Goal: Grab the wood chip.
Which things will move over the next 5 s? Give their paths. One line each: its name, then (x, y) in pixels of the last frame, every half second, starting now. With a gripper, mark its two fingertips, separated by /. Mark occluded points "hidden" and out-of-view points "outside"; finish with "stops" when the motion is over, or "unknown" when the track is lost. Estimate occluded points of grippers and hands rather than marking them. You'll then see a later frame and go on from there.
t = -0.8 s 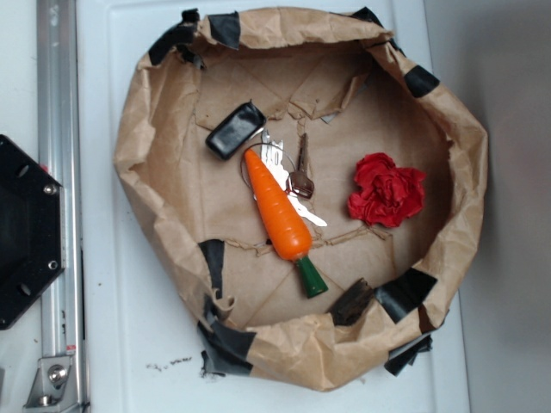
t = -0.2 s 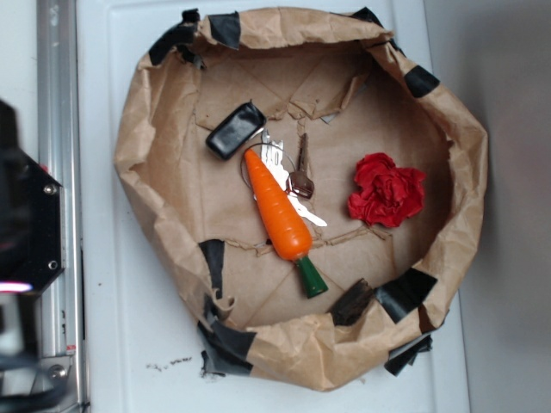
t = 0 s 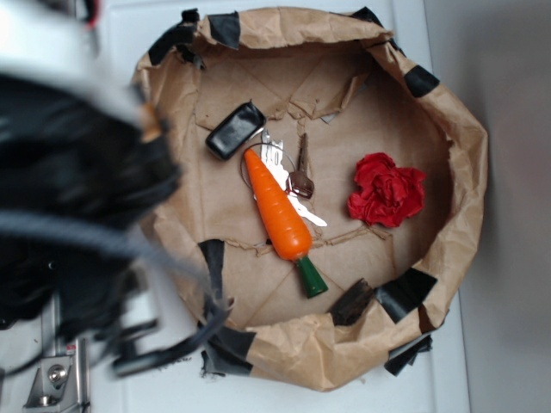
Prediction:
robot's right gripper: (112, 164)/(144, 277) (234, 140)/(282, 219) (302, 167)/(349, 235) (308, 225)/(347, 295) (305, 249)/(345, 316) (311, 189)/(357, 252) (331, 199)/(373, 266) (329, 261)/(366, 334) (351, 255)/(382, 328) (353, 249)/(384, 319) (327, 263)/(358, 333)

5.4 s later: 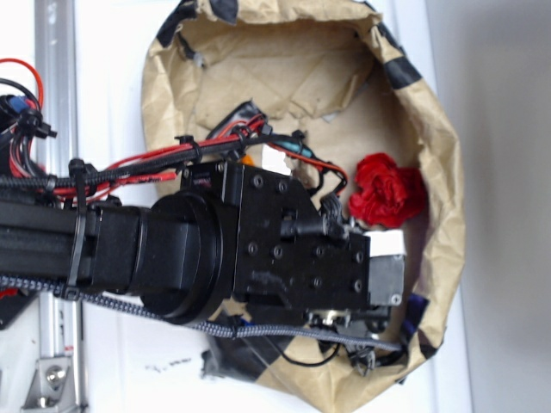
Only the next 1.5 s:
robot's right gripper: (324, 255)/(356, 324) (337, 268)/(367, 337) (341, 310)/(360, 361) (330, 313)/(343, 346)

